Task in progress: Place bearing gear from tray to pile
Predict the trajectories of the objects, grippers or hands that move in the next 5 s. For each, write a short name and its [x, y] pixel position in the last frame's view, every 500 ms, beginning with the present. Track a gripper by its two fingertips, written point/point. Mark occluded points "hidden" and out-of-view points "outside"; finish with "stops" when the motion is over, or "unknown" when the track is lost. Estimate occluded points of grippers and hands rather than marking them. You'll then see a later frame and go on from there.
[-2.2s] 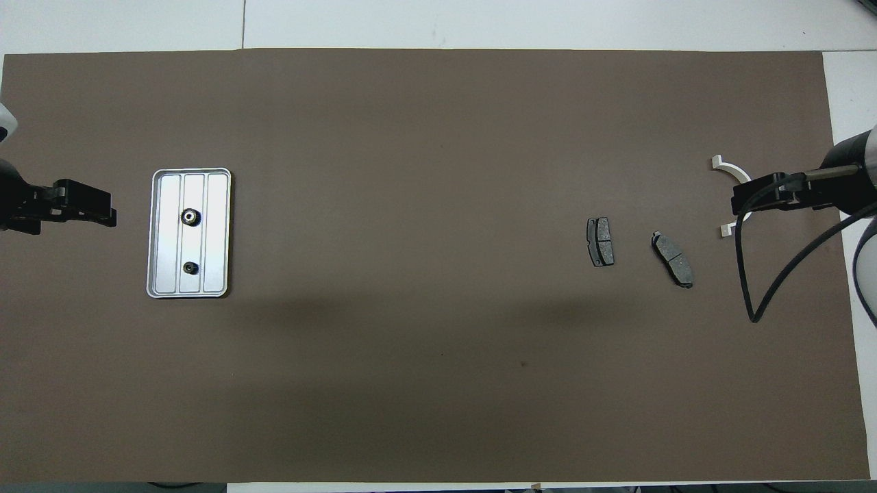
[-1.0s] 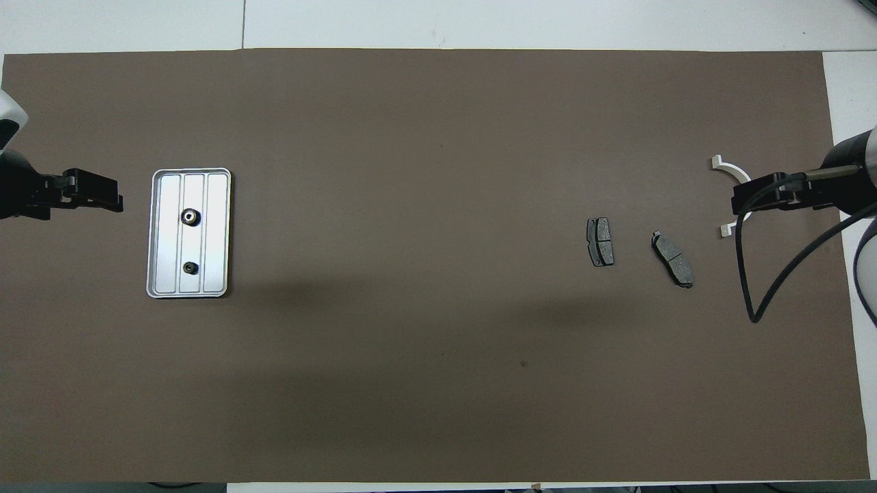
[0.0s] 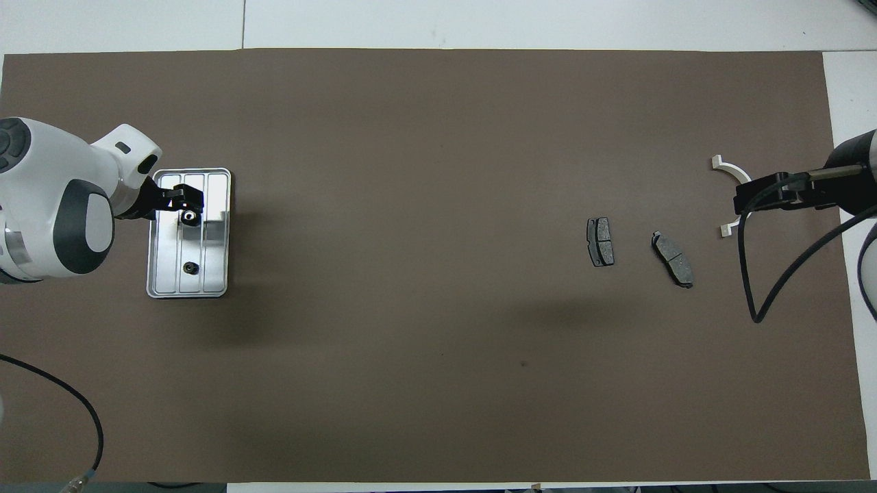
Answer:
larger black bearing gear: [190, 216] [190, 216] [190, 216] [192, 213] [195, 208] hidden hidden hidden hidden [401, 246] [401, 246]
robot's left gripper: [196, 206]/[152, 213] [199, 213]/[160, 219] [204, 217]/[170, 222] [198, 219]/[181, 222] [229, 192]/[211, 198] [400, 222]/[384, 231] [415, 241]/[400, 250] [411, 245]/[397, 254] [408, 235]/[369, 258] [284, 242]/[232, 252] [206, 248]/[158, 251]
robot's right gripper: [816, 200]/[740, 205] [819, 199]/[743, 204] [818, 199]/[742, 204] [818, 199]/[741, 204] [818, 199]/[741, 204] [820, 199]/[743, 204] [819, 199]/[742, 204] [718, 208]/[647, 209] [643, 213]/[579, 210] [568, 221]/[511, 209] [490, 230]/[440, 210]

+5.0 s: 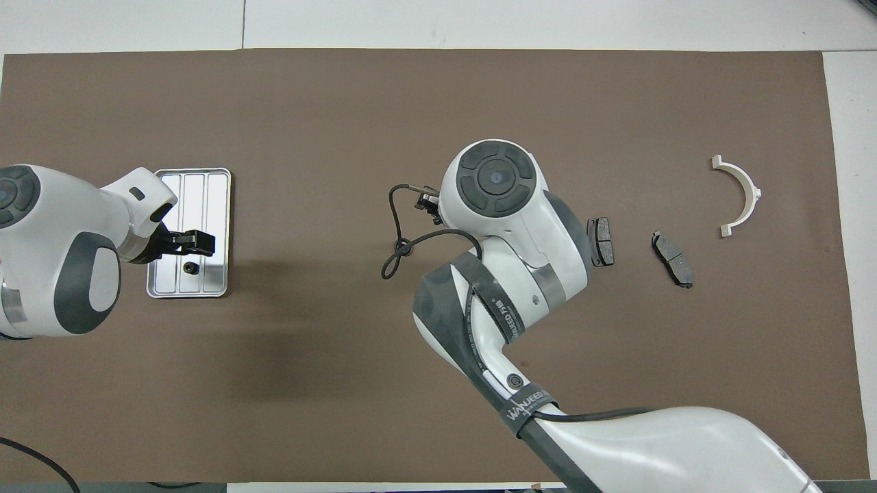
robot's left gripper: [206, 248]/[158, 251] [202, 257]/[162, 260] [205, 267]/[171, 270] [201, 267]/[179, 269] [195, 267]/[183, 268] [169, 255]/[156, 256] [173, 253]/[159, 256] [184, 243]/[171, 247] [338, 230]/[325, 237] [409, 237]/[398, 242] [406, 238]/[392, 245]
robot's right gripper: [490, 230]/[440, 210] [435, 239]/[391, 221] [420, 245]/[380, 231] [417, 242]/[380, 230] [418, 244]/[382, 232] [415, 242]/[387, 233] [408, 240]/[392, 235] [464, 212]/[446, 207] [657, 151]/[636, 151] [681, 149]/[663, 152] [668, 152]/[651, 154]

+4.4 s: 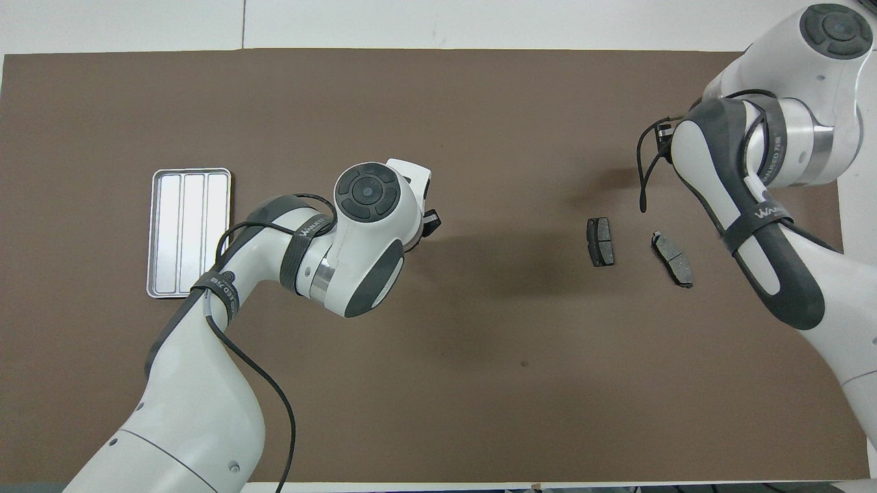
robot's left gripper: [411, 238]/[400, 243] [405, 238]/[394, 244] [358, 200]/[311, 225] [171, 208]/[105, 230] [151, 223]/[85, 241] [148, 223]/[82, 241] [148, 222]/[81, 239] [128, 224]/[55, 242] [120, 229]/[46, 248] stops
robot's right gripper: [682, 148]/[664, 150] [669, 151]/[653, 153] [665, 156]/[647, 159] [638, 163]/[587, 164] [481, 227]/[429, 212] [430, 255]/[385, 238] [427, 256]/[384, 239] [426, 257]/[387, 242] [418, 251]/[391, 241] [417, 244]/[392, 234] [408, 238]/[397, 234]

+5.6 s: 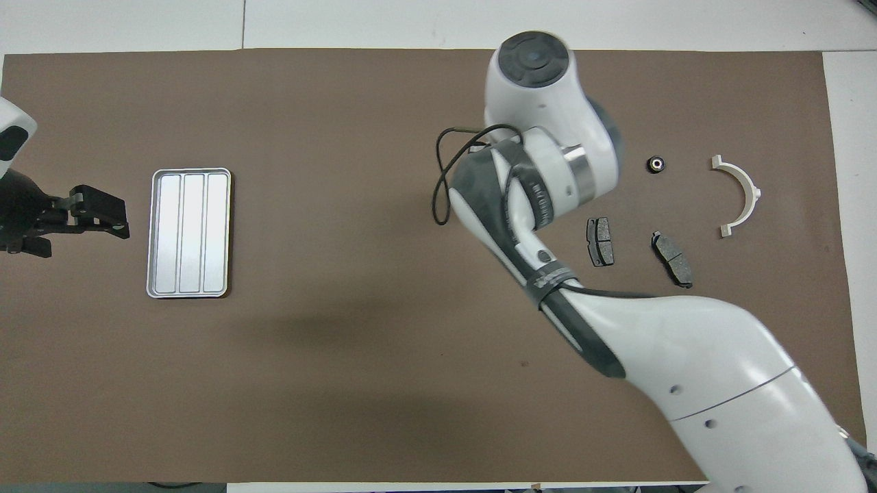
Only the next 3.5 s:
robot's right gripper: [512, 177]/[499, 176] [606, 148]/[593, 149] [608, 155]/[597, 156] [626, 150]/[584, 155] [647, 141]/[600, 147] [731, 142]/[672, 148] [823, 217]/[746, 224] [823, 224]/[746, 231]

